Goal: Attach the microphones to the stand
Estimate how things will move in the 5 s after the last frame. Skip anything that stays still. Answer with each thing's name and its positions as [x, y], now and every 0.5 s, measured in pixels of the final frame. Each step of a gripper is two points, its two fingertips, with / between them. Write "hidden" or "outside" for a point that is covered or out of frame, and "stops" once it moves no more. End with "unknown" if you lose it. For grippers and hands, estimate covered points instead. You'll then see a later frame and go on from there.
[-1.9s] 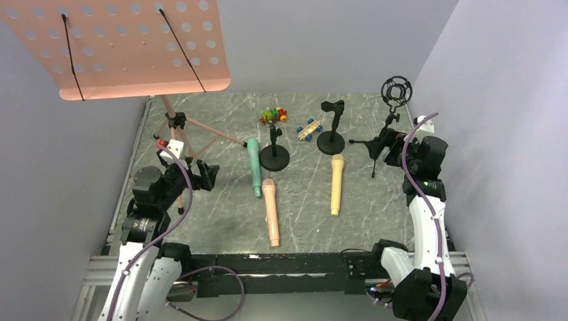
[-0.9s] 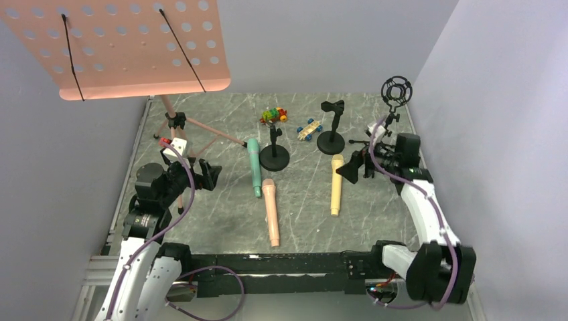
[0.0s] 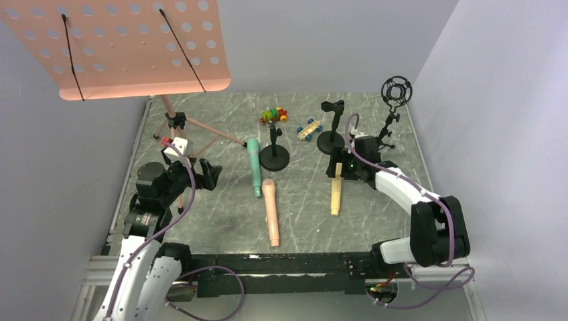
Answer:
yellow microphone: [336, 184] [336, 184] [335, 184] [333, 184] [328, 187] [325, 192] stops
robot's left gripper: [196, 159]/[221, 167] [197, 160]/[221, 167] [198, 160]/[222, 168] [206, 160]/[228, 170] [247, 176]/[261, 188] [283, 188]/[296, 194] [300, 178]/[314, 183] [308, 177]/[318, 181] [310, 181]/[319, 186] stops
robot's right gripper: [327, 172]/[349, 174] [325, 177]/[344, 178] [325, 173]/[340, 175] [326, 175]/[334, 175] [315, 178]/[321, 174] [313, 191]/[314, 185] [314, 196]/[314, 188] stops

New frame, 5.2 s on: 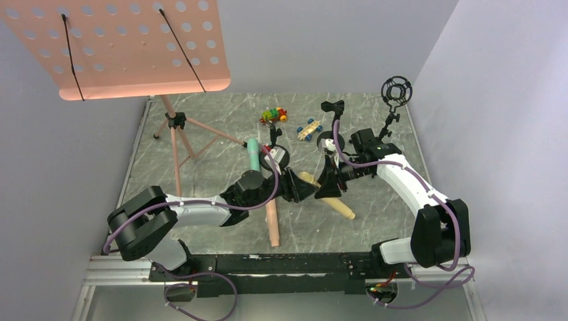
yellow microphone: [326, 194] [326, 195] [327, 195] [324, 196] [316, 189] [310, 186] [309, 187] [310, 188] [310, 188] [299, 189] [276, 190]
robot's left gripper: [310, 184]/[318, 188] [308, 183]/[317, 187] [310, 183]/[316, 186] [308, 184]/[314, 187] [299, 176]/[305, 181] [294, 174]/[301, 178] [295, 174]/[303, 181] [301, 174]/[309, 182] [303, 175]/[309, 181] [292, 173]/[298, 178] [267, 174]/[274, 182]
robot's right gripper: [314, 196]/[314, 188] [314, 196]/[314, 189] [315, 197]/[314, 189] [315, 203]/[314, 184] [315, 204]/[314, 187] [315, 200]/[313, 193] [315, 201]/[313, 194] [315, 202]/[314, 195] [316, 202]/[314, 196] [319, 203]/[316, 184] [336, 155]/[345, 127]

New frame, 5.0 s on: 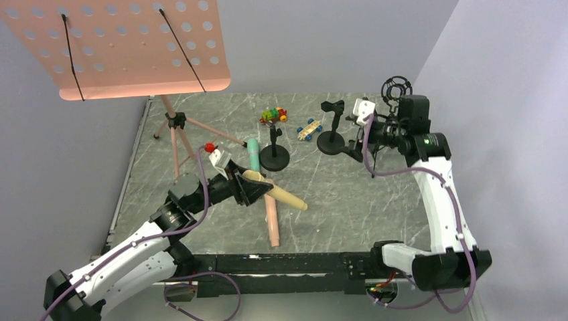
yellow microphone: [274, 190] [267, 199] stops
black round-base microphone stand with clip: [332, 130] [332, 130] [332, 130] [332, 130] [331, 133] [326, 150] [320, 180] [322, 188] stops
robot's left gripper: [265, 176]/[272, 184] [258, 185]/[265, 193] [257, 186]/[265, 194] [258, 187]/[266, 194] [257, 187]/[265, 195] [254, 188]/[262, 195] [254, 185]/[262, 193] stops
robot's right gripper: [337, 148]/[346, 119] [344, 123]/[353, 101] [335, 130]/[348, 112] [331, 124]/[344, 111] [330, 119]/[333, 116] [327, 134]/[330, 130] [317, 179]/[318, 173] [319, 191]/[322, 173] [336, 183]/[340, 158] [335, 182]/[333, 157] [324, 180]/[321, 156]

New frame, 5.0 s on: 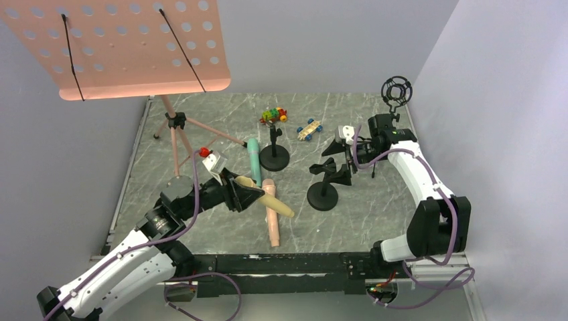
yellow microphone: [264, 196] [264, 196] [264, 194] [266, 181] [269, 167] [268, 168] [268, 168] [272, 165] [282, 157] [283, 159] [292, 157]
robot's left gripper: [256, 182]/[264, 191] [255, 182]/[263, 191] [255, 182]/[262, 191] [261, 161]/[270, 170] [263, 153]/[272, 164] [262, 154]/[272, 165] [262, 155]/[272, 166] [268, 149]/[277, 160] [280, 143]/[289, 156] [280, 145]/[288, 158] [290, 144]/[298, 157]
robot's right gripper: [324, 180]/[321, 156] [325, 181]/[322, 159] [325, 176]/[323, 164] [325, 177]/[323, 165] [327, 181]/[324, 161] [329, 179]/[326, 162] stops

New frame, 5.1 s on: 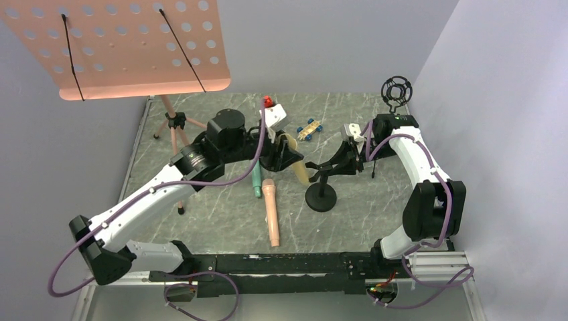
yellow microphone: [295, 157] [301, 160] [306, 162] [308, 165] stops
robot's left gripper: [295, 143]/[303, 156] [302, 145]/[309, 158] [309, 147]/[316, 159] [311, 151]/[317, 163] [313, 152]/[320, 163] [313, 154]/[319, 165] [313, 153]/[320, 164] [313, 153]/[320, 164] [308, 146]/[321, 165] [280, 135]/[298, 157] [234, 151]/[256, 172]
robot's right gripper: [327, 172]/[326, 166] [327, 172]/[326, 166] [327, 172]/[326, 166] [327, 172]/[325, 165] [327, 172]/[325, 165] [326, 172]/[325, 165] [327, 174]/[325, 164] [329, 182]/[323, 158] [331, 181]/[326, 156] [337, 186]/[335, 163] [337, 194]/[343, 171]

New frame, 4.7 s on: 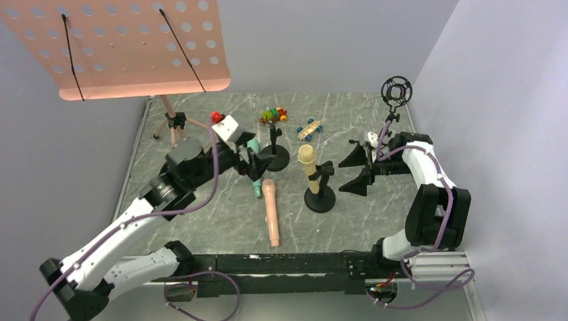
yellow microphone: [311, 168] [311, 168] [311, 168] [309, 165] [310, 154] [319, 118] [328, 100] [331, 97] stops
black round-base microphone stand with clip: [321, 189] [321, 189] [321, 189] [321, 189] [324, 180] [331, 147] [333, 134] stops
robot's left gripper: [256, 135]/[276, 156] [228, 163]/[249, 184] [219, 168]/[242, 187] [217, 167]/[240, 185] [216, 167]/[240, 185] [216, 167]/[239, 185] [216, 167]/[239, 184] [215, 167]/[239, 184] [215, 166]/[238, 184] [214, 166]/[238, 183] [224, 170]/[246, 185]
robot's right gripper: [339, 189]/[338, 167] [335, 188]/[341, 165] [323, 185]/[324, 167] [319, 182]/[319, 176] [320, 175]/[321, 170] [326, 137]/[330, 133] [331, 118]/[335, 116] [332, 119]/[337, 117] [324, 122]/[345, 113] [336, 131]/[358, 116] [340, 164]/[358, 147]

